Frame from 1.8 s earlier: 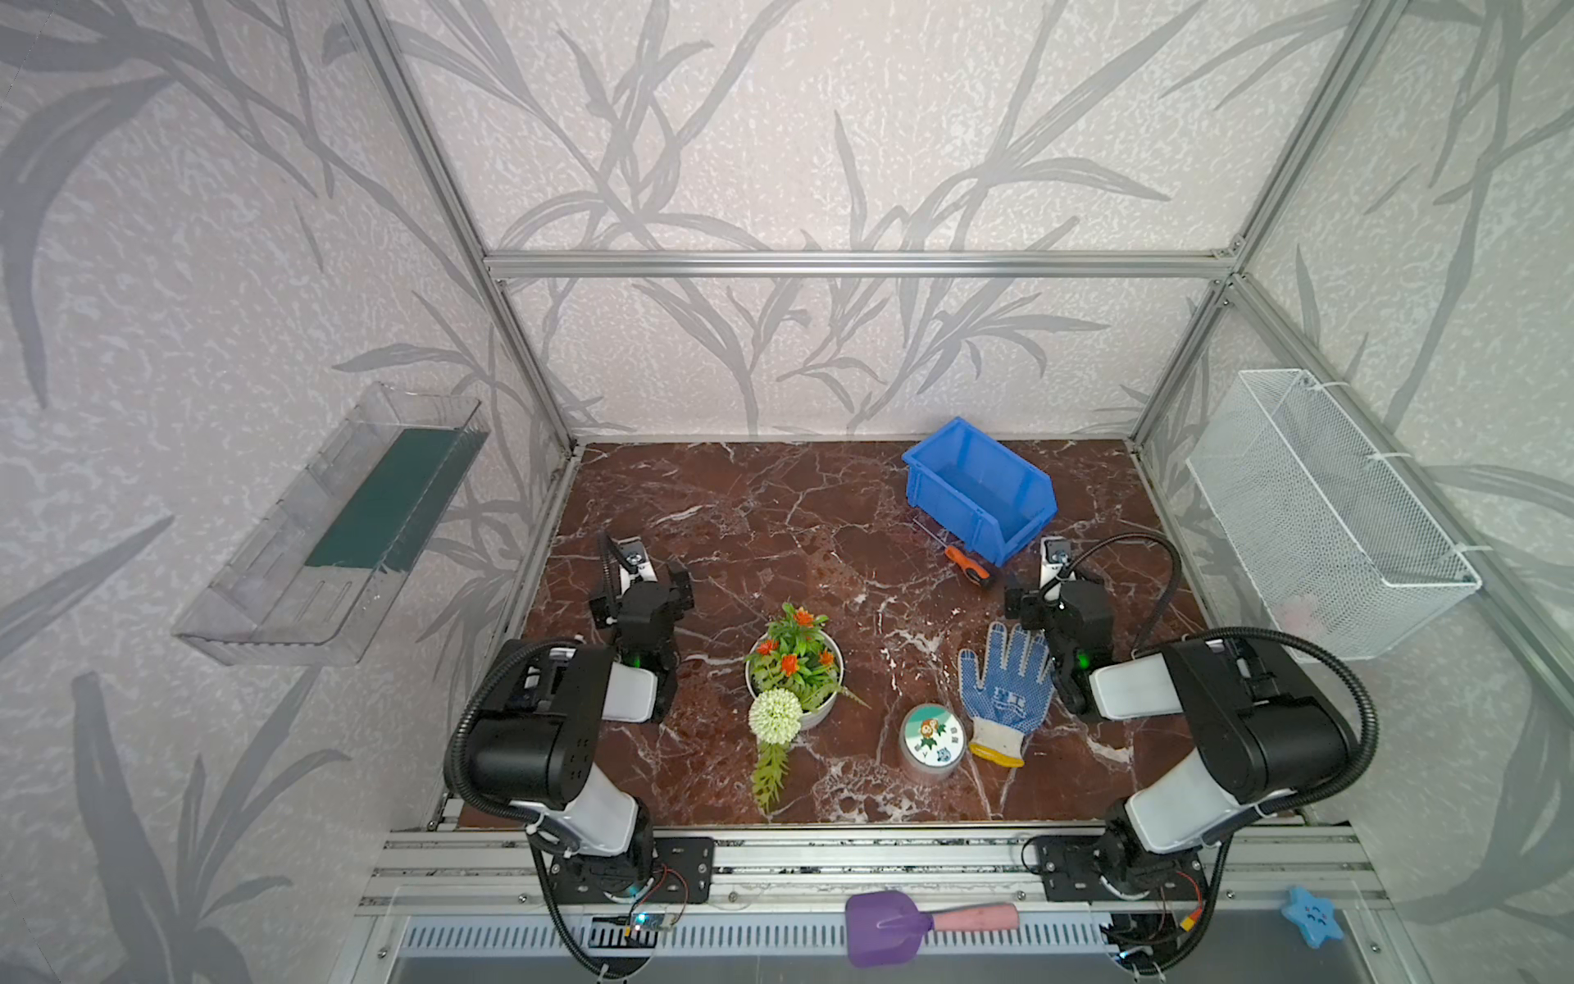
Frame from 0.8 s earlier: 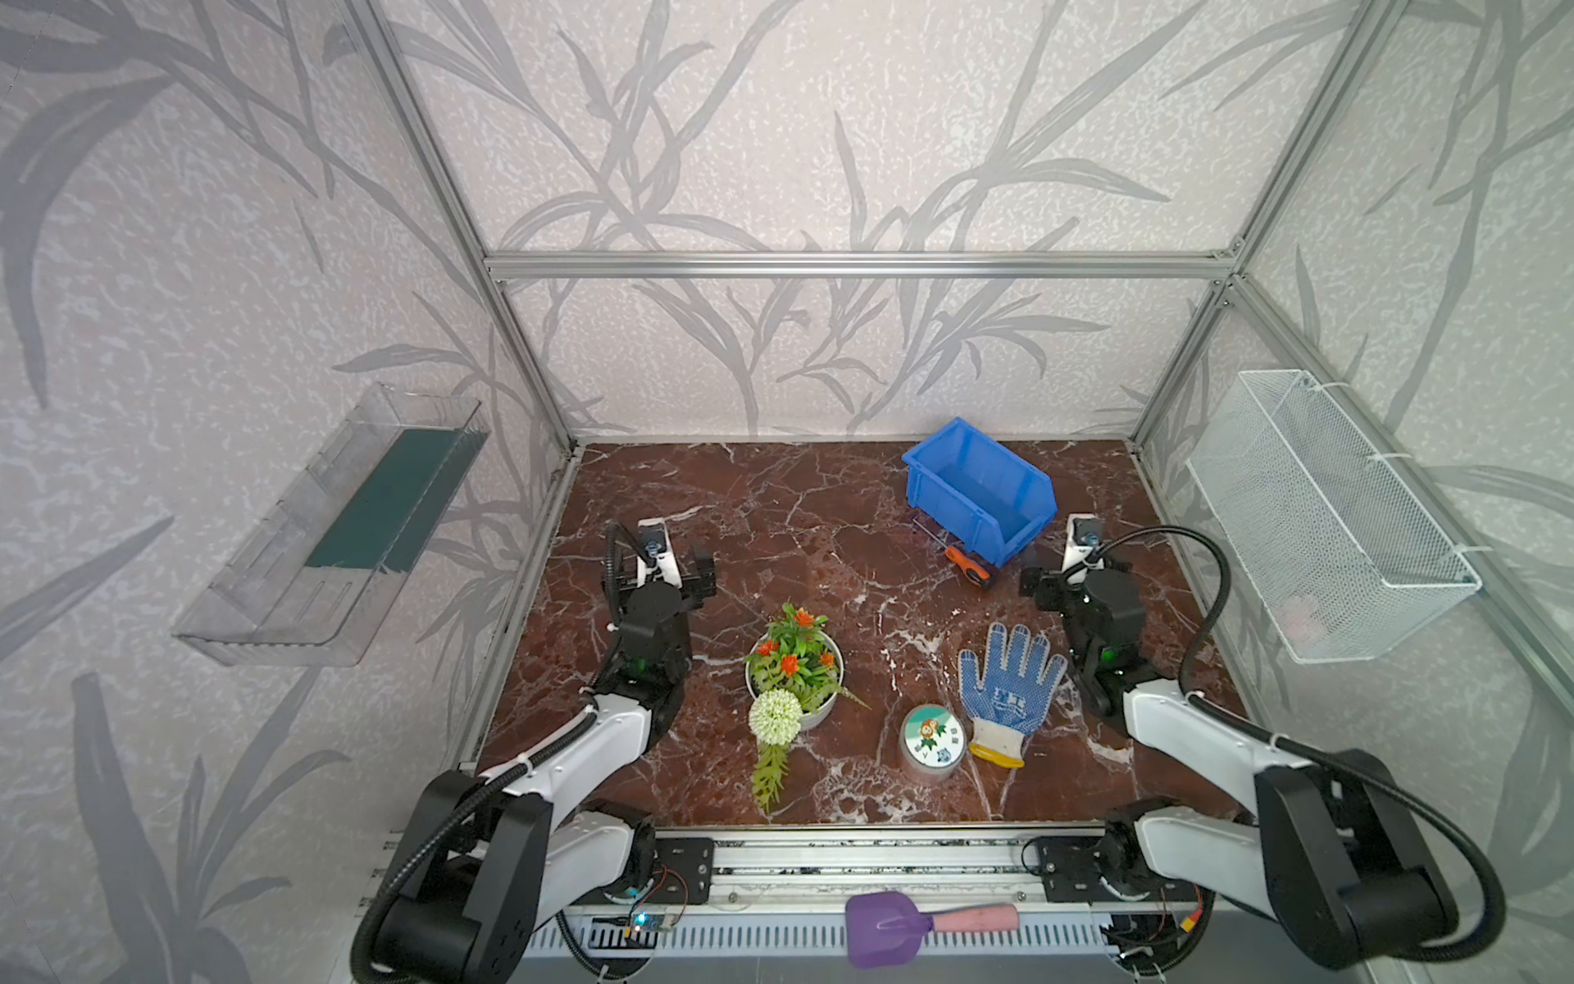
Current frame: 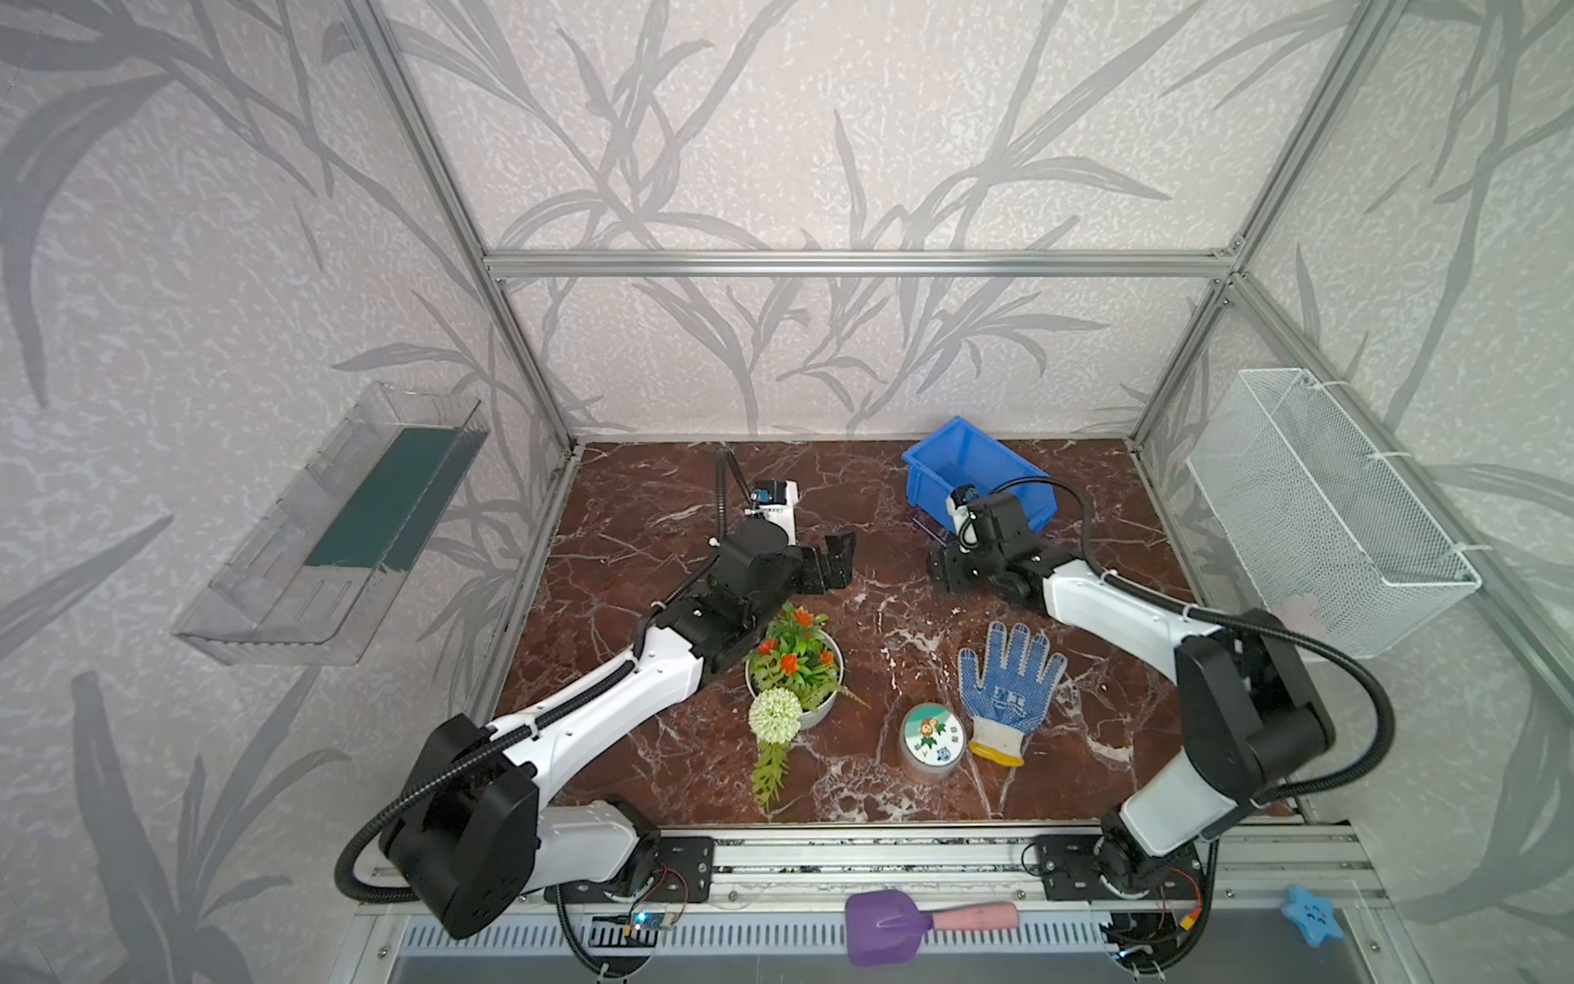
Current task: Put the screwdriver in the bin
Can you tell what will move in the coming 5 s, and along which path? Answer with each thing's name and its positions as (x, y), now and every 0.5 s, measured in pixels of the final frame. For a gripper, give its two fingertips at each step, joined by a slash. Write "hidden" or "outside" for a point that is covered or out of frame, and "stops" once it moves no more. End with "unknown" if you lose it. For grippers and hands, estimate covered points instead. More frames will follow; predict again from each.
orange-handled screwdriver: (959, 556) (959, 556) hidden hidden (999, 450) hidden hidden hidden hidden (962, 512) (959, 517)
left gripper: (831, 536)/(851, 546) (836, 559)/(856, 567) (836, 563)/(856, 571) (851, 533)/(872, 542) (867, 499)/(891, 508) (886, 489)/(908, 498) (892, 493)/(914, 503) (889, 496)/(911, 505) (887, 496)/(908, 505) (886, 495)/(905, 502) (760, 496)/(794, 494)
right gripper: (935, 573)/(957, 546) (931, 571)/(962, 550) (946, 573)/(966, 561) (968, 539)/(981, 529) (989, 500)/(1002, 490) (991, 496)/(1003, 488) (977, 512)/(990, 504) (970, 515)/(986, 506) (970, 515)/(988, 500) (967, 512)/(986, 491) (993, 497)/(1011, 467)

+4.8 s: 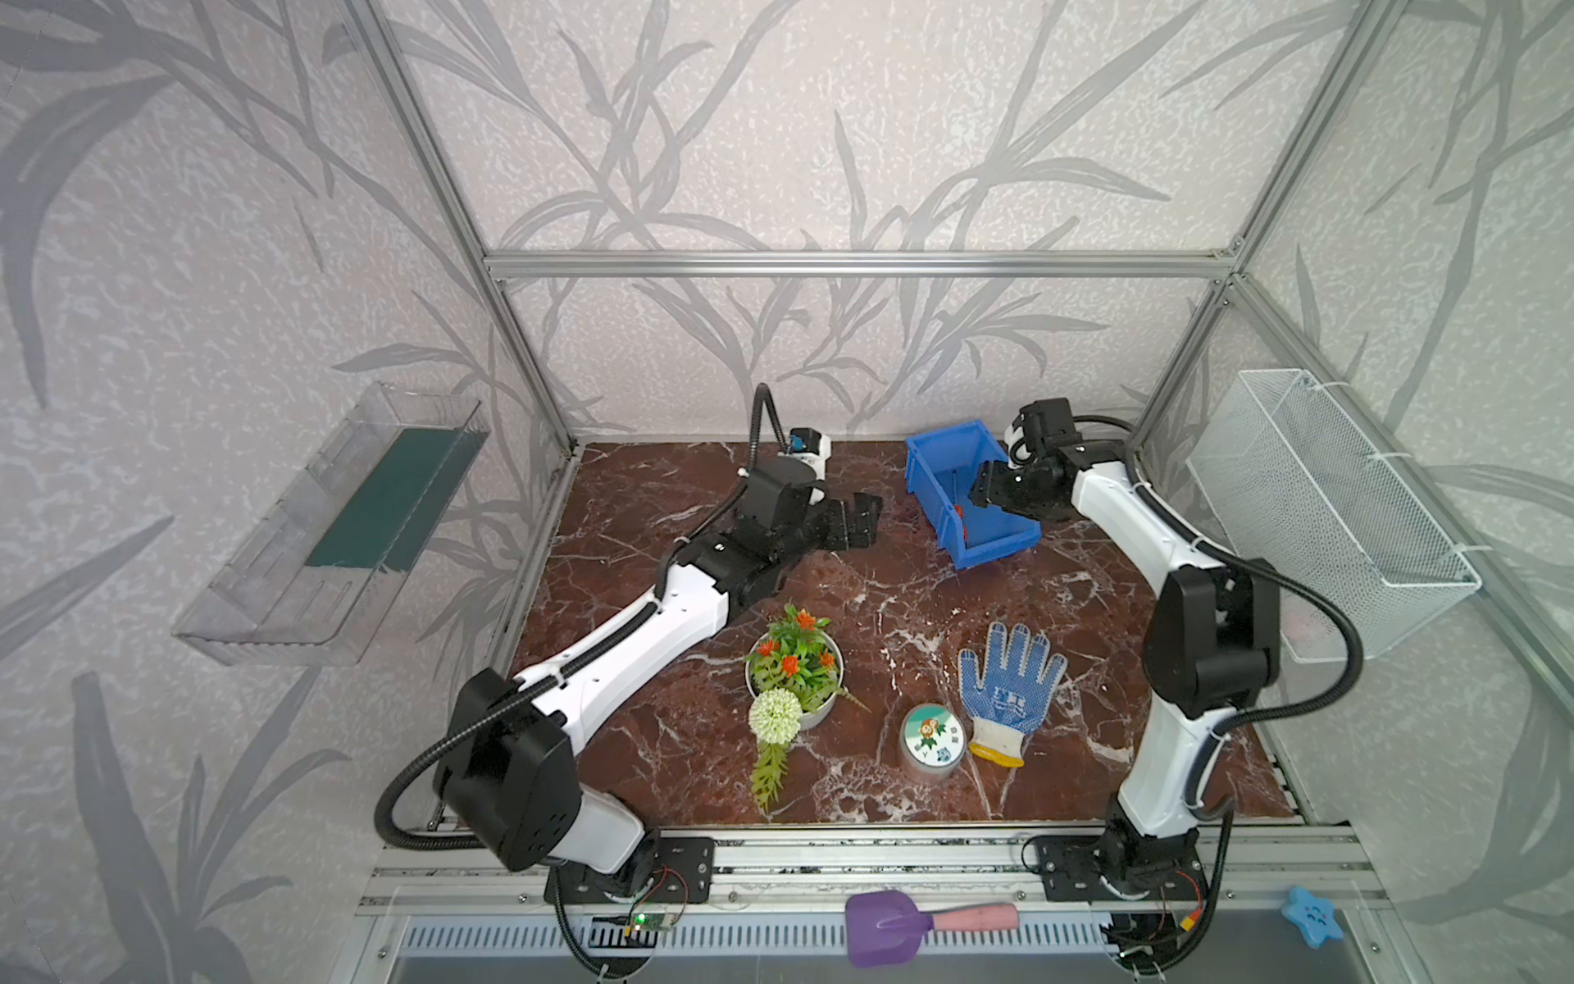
left gripper: (853, 494)/(878, 499) (678, 526)/(728, 507) (591, 598)/(666, 546) (561, 637)/(634, 581) (565, 619)/(647, 572) (587, 602)/(675, 573) stops
right gripper: (971, 497)/(991, 467) (1010, 518)/(1040, 491) (1027, 570)/(1087, 551) (1030, 605)/(1107, 588) (1022, 597)/(1107, 584) (1016, 591)/(1102, 579) stops

